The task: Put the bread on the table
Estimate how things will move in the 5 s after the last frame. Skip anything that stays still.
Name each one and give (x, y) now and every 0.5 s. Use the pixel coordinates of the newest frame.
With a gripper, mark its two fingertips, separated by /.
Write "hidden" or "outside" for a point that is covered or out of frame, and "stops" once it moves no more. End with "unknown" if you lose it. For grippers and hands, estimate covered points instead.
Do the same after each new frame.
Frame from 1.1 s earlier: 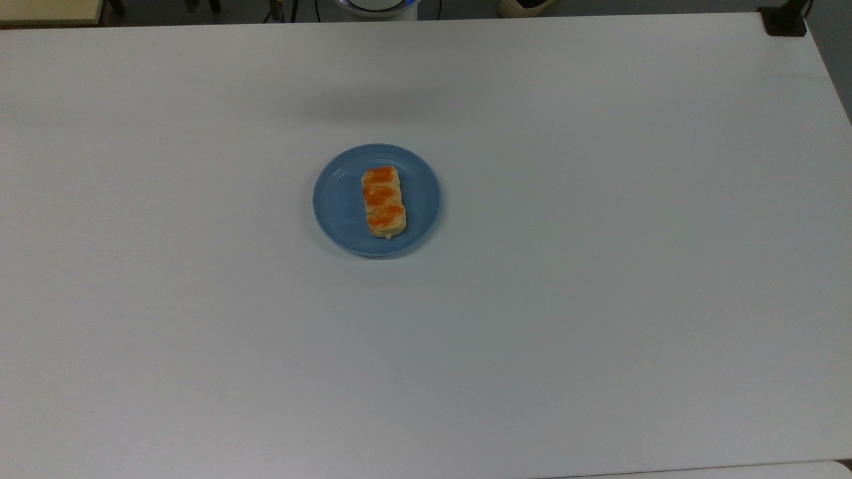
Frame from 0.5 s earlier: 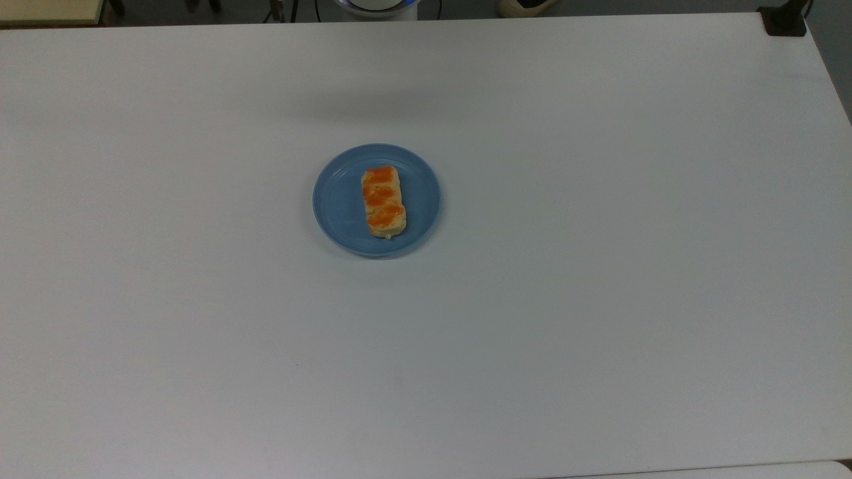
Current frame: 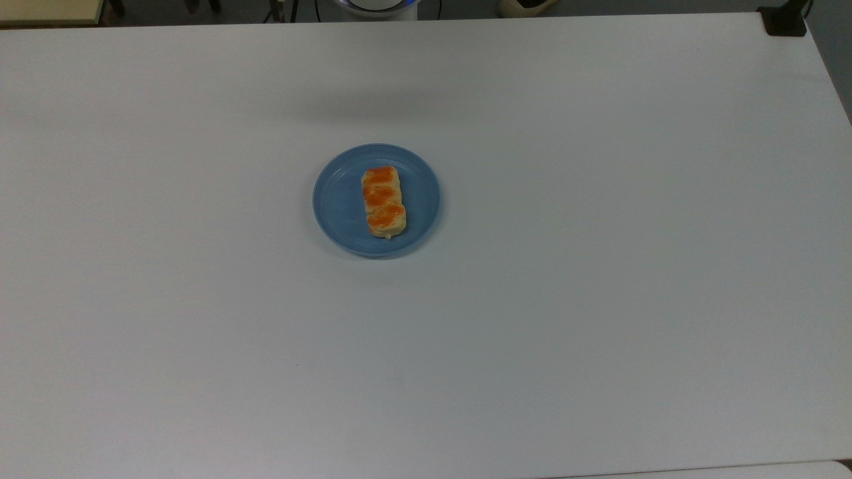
golden bread roll: (383, 202) (383, 202) (383, 202) (383, 202) (383, 202) (383, 202) (383, 202) (386, 203) (395, 203) (443, 188) (529, 183)
gripper: (200, 8)/(276, 16) (201, 11)/(276, 19) (201, 12)/(277, 20) (207, 21)/(282, 24) (229, 67)/(297, 67) (291, 121)/(354, 119) (343, 171)/(400, 171) (373, 196)/(414, 195) (386, 198)/(396, 198) (436, 180)/(447, 180) (529, 175)/(539, 175)

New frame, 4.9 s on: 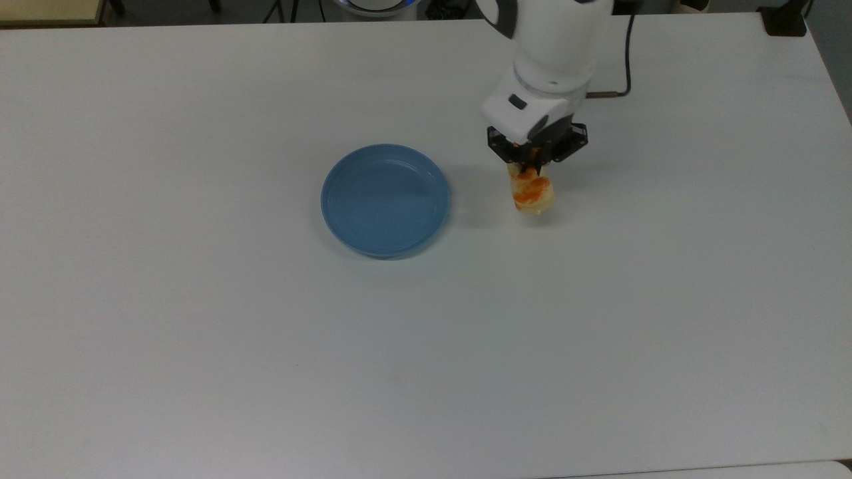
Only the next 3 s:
golden bread roll: (528, 180) (536, 201) (541, 208) stops
gripper: (525, 172)/(535, 172) (534, 196)/(546, 196) (515, 198)/(563, 200) (502, 192)/(559, 196) (372, 116)/(438, 136) (230, 35)/(304, 49) (199, 24)/(275, 36)

